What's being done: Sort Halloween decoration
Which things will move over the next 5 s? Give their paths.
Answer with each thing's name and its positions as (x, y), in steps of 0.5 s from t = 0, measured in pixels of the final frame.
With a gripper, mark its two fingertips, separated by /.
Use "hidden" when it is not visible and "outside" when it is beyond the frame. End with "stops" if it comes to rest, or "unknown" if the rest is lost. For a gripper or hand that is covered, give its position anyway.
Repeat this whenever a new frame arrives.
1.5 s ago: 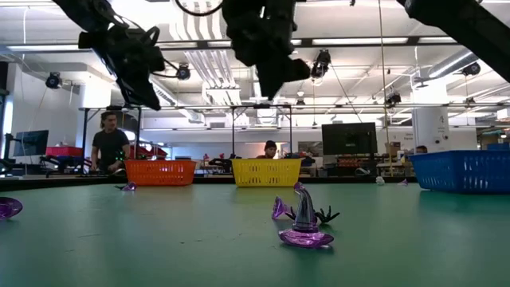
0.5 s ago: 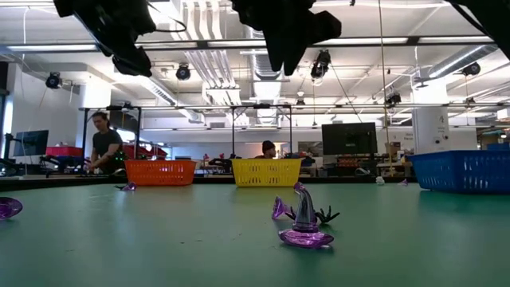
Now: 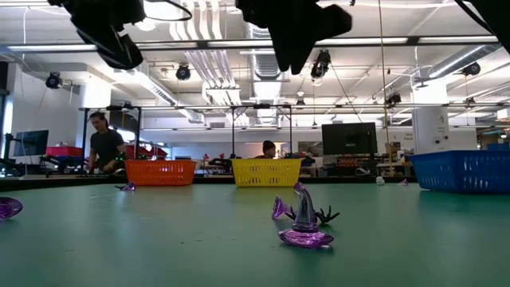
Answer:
robot's left gripper: (128, 64)/(122, 56) (118, 71)/(111, 65) (114, 68)/(107, 62) (108, 70)/(101, 64) (104, 71)/(97, 65) (104, 71)/(97, 65) (104, 72)/(97, 65) (99, 73)/(92, 66) stops
robot's right gripper: (292, 68)/(300, 72) (326, 60)/(352, 61) (501, 101)/outside outside outside outside outside outside outside outside outside

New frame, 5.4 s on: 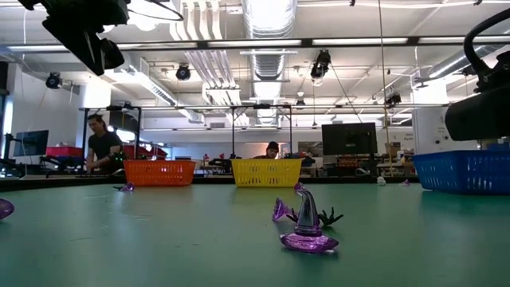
robot's left gripper: (99, 73)/(92, 66) (101, 73)/(94, 66) (101, 73)/(94, 66) (101, 73)/(94, 66) (100, 73)/(93, 66) (100, 73)/(93, 66) (102, 77)/(95, 70) (103, 82)/(96, 76) (92, 79)/(85, 72) (88, 80)/(81, 73) (88, 80)/(82, 73)
robot's right gripper: outside outside outside outside outside outside outside (484, 82)/(485, 82) (489, 90)/(502, 90) (507, 120)/(508, 119) outside

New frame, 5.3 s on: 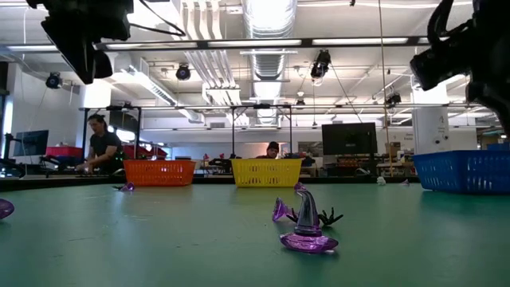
robot's left gripper: (88, 82)/(83, 75) (88, 85)/(84, 78) (89, 85)/(86, 78) (90, 85)/(86, 77) (90, 85)/(87, 77) (94, 85)/(92, 77) (100, 101)/(98, 95) (108, 104)/(106, 98) (95, 102)/(92, 96) (87, 103)/(85, 94) (56, 108)/(51, 98)
robot's right gripper: outside outside outside outside outside (491, 122)/(491, 122) (476, 110)/(477, 110) (472, 127)/(474, 127) (455, 145)/(466, 143) (449, 144)/(464, 143) (434, 135)/(448, 135)

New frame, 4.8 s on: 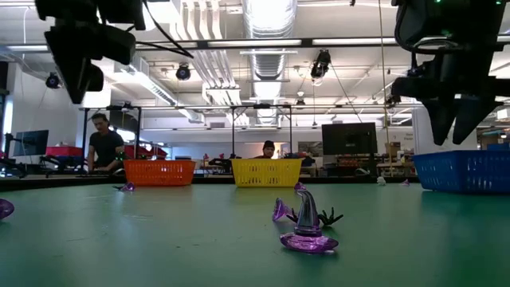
purple witch hat: (3, 209) (3, 209) (3, 209) (3, 209) (3, 209) (3, 209) (4, 210) (3, 211) (6, 207) (18, 189) (32, 167)
robot's left gripper: (76, 102)/(73, 92) (40, 115)/(31, 102) (65, 112)/(56, 99) (63, 134)/(53, 122) (28, 168)/(14, 152) (5, 195)/outside outside outside outside (4, 198)/(4, 198) (38, 156)/(38, 156)
robot's right gripper: (444, 143)/(459, 143) (409, 115)/(424, 117) (385, 91)/(400, 95) (390, 88)/(403, 91) (414, 93)/(425, 93) (414, 93)/(424, 93) stops

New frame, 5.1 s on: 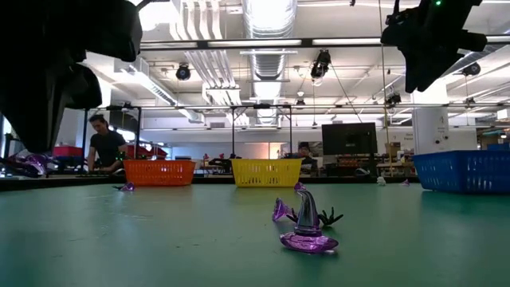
purple witch hat: (34, 163) (95, 144) (155, 125) (155, 132) (156, 147) (158, 158) hidden hidden hidden hidden hidden
robot's left gripper: (41, 154)/(41, 154) (101, 136)/(101, 136) (157, 123)/(157, 123) (157, 126)/(157, 126) (157, 145)/(157, 145) (157, 157)/(157, 157) (164, 152)/(165, 152) (172, 126)/(173, 124) (169, 110)/(169, 108) stops
robot's right gripper: (411, 92)/(421, 91) (409, 92)/(418, 91) (408, 92)/(418, 91) (408, 92)/(418, 91) (393, 89)/(404, 90) (390, 88)/(401, 90) (389, 87)/(402, 90) (393, 102)/(406, 104) (379, 111)/(392, 113) (361, 107)/(373, 109) (370, 139)/(382, 139)

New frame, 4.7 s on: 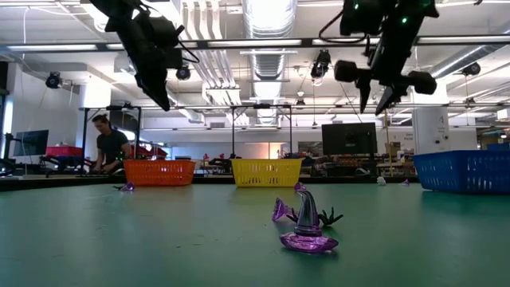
small white figurine: (381, 181) (381, 181) (381, 181) (383, 181) (379, 179) (372, 161) (384, 138) hidden hidden hidden hidden
robot's left gripper: (168, 109)/(168, 107) (164, 110)/(165, 108) (164, 111)/(164, 109) (164, 111)/(164, 109) (163, 111)/(163, 109) (162, 111)/(162, 109) (160, 112)/(160, 109) (154, 113)/(154, 110) (148, 113)/(148, 111) stops
robot's right gripper: (363, 113)/(375, 115) (369, 149)/(382, 149) (373, 171)/(386, 169) (382, 183)/(393, 181) (386, 184)/(387, 183) (363, 166)/(364, 165) (373, 138)/(373, 138) (431, 123)/(432, 123) (477, 140)/(479, 139) (484, 138)/(493, 134) (464, 87)/(476, 87)

